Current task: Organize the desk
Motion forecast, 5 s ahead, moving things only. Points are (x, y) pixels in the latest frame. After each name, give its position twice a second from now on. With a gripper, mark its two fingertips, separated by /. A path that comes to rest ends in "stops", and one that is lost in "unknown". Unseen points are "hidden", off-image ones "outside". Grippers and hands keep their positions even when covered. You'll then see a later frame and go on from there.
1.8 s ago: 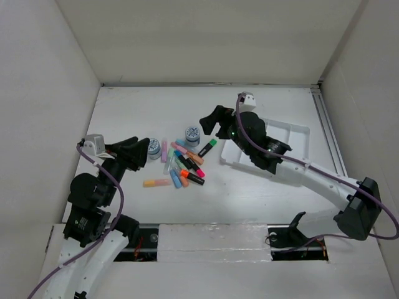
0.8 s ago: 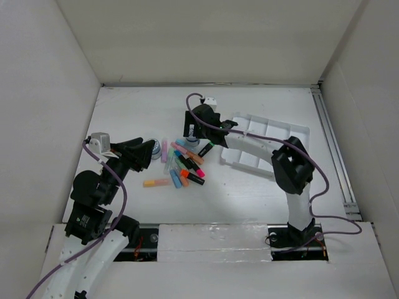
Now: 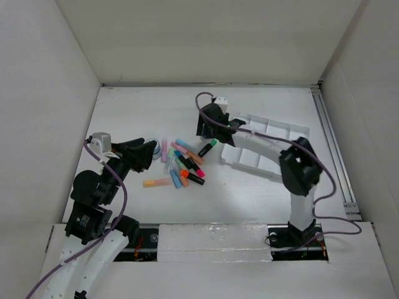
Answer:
blue jar with patterned lid: (153, 149) (153, 149) (153, 149) (153, 149) (153, 149) (164, 145) (209, 127) (252, 135) (273, 148) (275, 151) (275, 152)
robot's left gripper: (145, 137)/(154, 139) (146, 138)/(155, 139) (148, 137)/(156, 139) (132, 138)/(138, 136) (111, 144)/(124, 133) (111, 144)/(124, 134) (113, 144)/(127, 134) (118, 141)/(133, 133) (120, 141)/(135, 133) stops
robot's right gripper: (202, 127)/(217, 128) (273, 118)/(285, 128) (273, 116)/(287, 130) (189, 125)/(207, 127) (145, 152)/(164, 145) (145, 145)/(159, 140) (175, 113)/(190, 115) (265, 126)/(276, 136) (283, 133)/(292, 146) (273, 132)/(286, 145) (217, 140)/(222, 142)

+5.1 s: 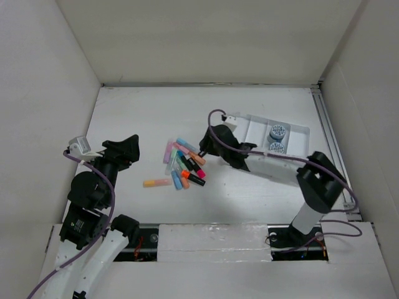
black highlighter with green cap: (207, 148) (207, 148) (206, 148) (205, 147) (232, 127) (240, 139) (236, 138) stops
black highlighter with orange cap: (193, 178) (193, 178) (193, 178) (193, 178) (193, 178) (193, 178) (192, 179) (191, 180) (191, 181) (203, 163) (234, 148)
robot's right gripper: (202, 141)/(212, 144) (201, 144)/(211, 147) (202, 143)/(210, 146) (205, 143)/(210, 144) (231, 121)/(235, 124) (231, 132)/(234, 134) (191, 173)/(203, 171) (183, 179)/(195, 174) (187, 178)/(192, 176) (197, 165)/(202, 164) (238, 133)/(245, 138)

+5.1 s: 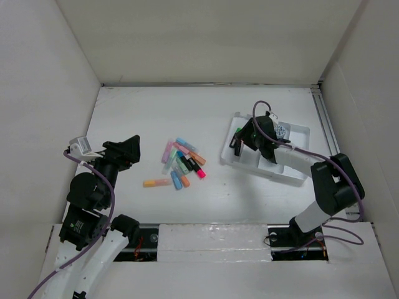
black highlighter with pink cap: (196, 168) (196, 168) (196, 168) hidden (238, 128) (234, 144) stops
black highlighter with blue cap: (185, 161) (185, 161) (185, 161) (186, 161) (186, 161) (186, 161) (186, 161) hidden hidden (224, 131) hidden
small translucent pink case: (181, 148) (181, 148) (181, 148) (181, 148) (181, 148) (181, 148) (181, 148) (181, 148) (193, 132) stops
pastel blue highlighter: (187, 146) (187, 146) (187, 146) (188, 144) (188, 143) (188, 143) (188, 143) (188, 143) (200, 126) stops
robot's right gripper: (237, 133)/(245, 139) (201, 156)/(208, 157) (195, 168)/(206, 168) (197, 169)/(202, 168) (234, 129)/(239, 132) (233, 133)/(237, 135) (193, 162)/(200, 162) (187, 163)/(195, 162) (189, 161)/(191, 160) (215, 135)/(217, 136) (236, 131)/(243, 136)

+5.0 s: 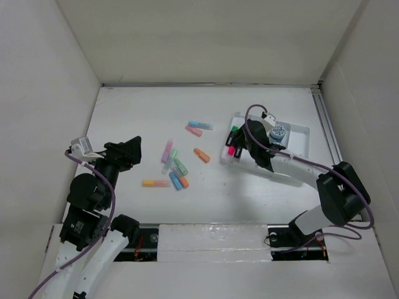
small translucent orange case: (201, 155) (201, 155) hidden hidden (201, 150) (231, 136) (247, 146) stops
small translucent pink case: (194, 131) (194, 131) (194, 131) (194, 131) (194, 131) (194, 131) (194, 131) (194, 131) (194, 131) (195, 130) (202, 130)
robot's right gripper: (236, 131)/(241, 135) (194, 156)/(206, 157) (198, 154)/(214, 153) (198, 154)/(204, 153) (202, 156)/(207, 156) (246, 138)/(250, 141) (240, 135)/(242, 137) (196, 134)/(205, 134) (193, 134)/(205, 133) (191, 131)/(204, 128) (193, 133)/(198, 132)

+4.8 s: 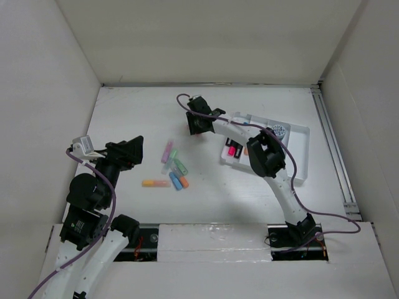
small translucent pink case: (196, 129) (211, 132) (238, 134) (254, 137) stops
small translucent green case: (181, 167) (181, 167) (181, 167) (181, 167) (181, 167) hidden hidden hidden hidden (260, 144) (259, 146)
robot's right gripper: (192, 131)/(200, 129) (197, 147)/(202, 147) (251, 130)/(255, 133) (231, 135)/(232, 135) (180, 174)/(189, 172) (182, 171)/(188, 169) (180, 165)/(188, 164) (181, 165)/(185, 165) (221, 139)/(226, 140) (255, 135)/(262, 142) (190, 167)/(191, 167)

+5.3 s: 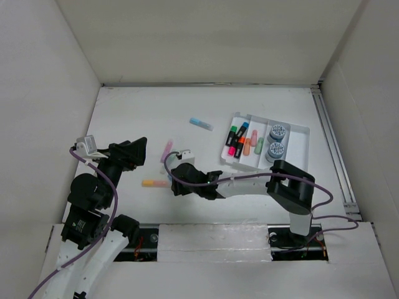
small translucent blue case: (175, 181) (180, 173) (187, 163) (226, 140) (257, 143) hidden hidden (253, 153) stops
pastel yellow-orange highlighter: (156, 183) (155, 184) (155, 184) (155, 184) (155, 184) (155, 184) (155, 184) (154, 184) (161, 179) (205, 156) (277, 126)
robot's left gripper: (130, 139)/(144, 136) (131, 139)/(144, 136) (131, 139)/(144, 136) (131, 139)/(145, 136) (131, 139)/(145, 136) (131, 139)/(145, 136) (119, 142)/(131, 135) (119, 143)/(131, 135) (121, 142)/(133, 136) (122, 141)/(134, 135) (124, 141)/(136, 135)
robot's right gripper: (173, 186)/(181, 184) (173, 184)/(184, 181) (181, 177)/(182, 177) (249, 136)/(250, 136) (258, 136)/(263, 141) (205, 154)/(205, 154) (162, 181)/(173, 174) (154, 192)/(164, 183) (158, 187)/(162, 184) (195, 146)/(200, 146) (287, 128)/(289, 132)

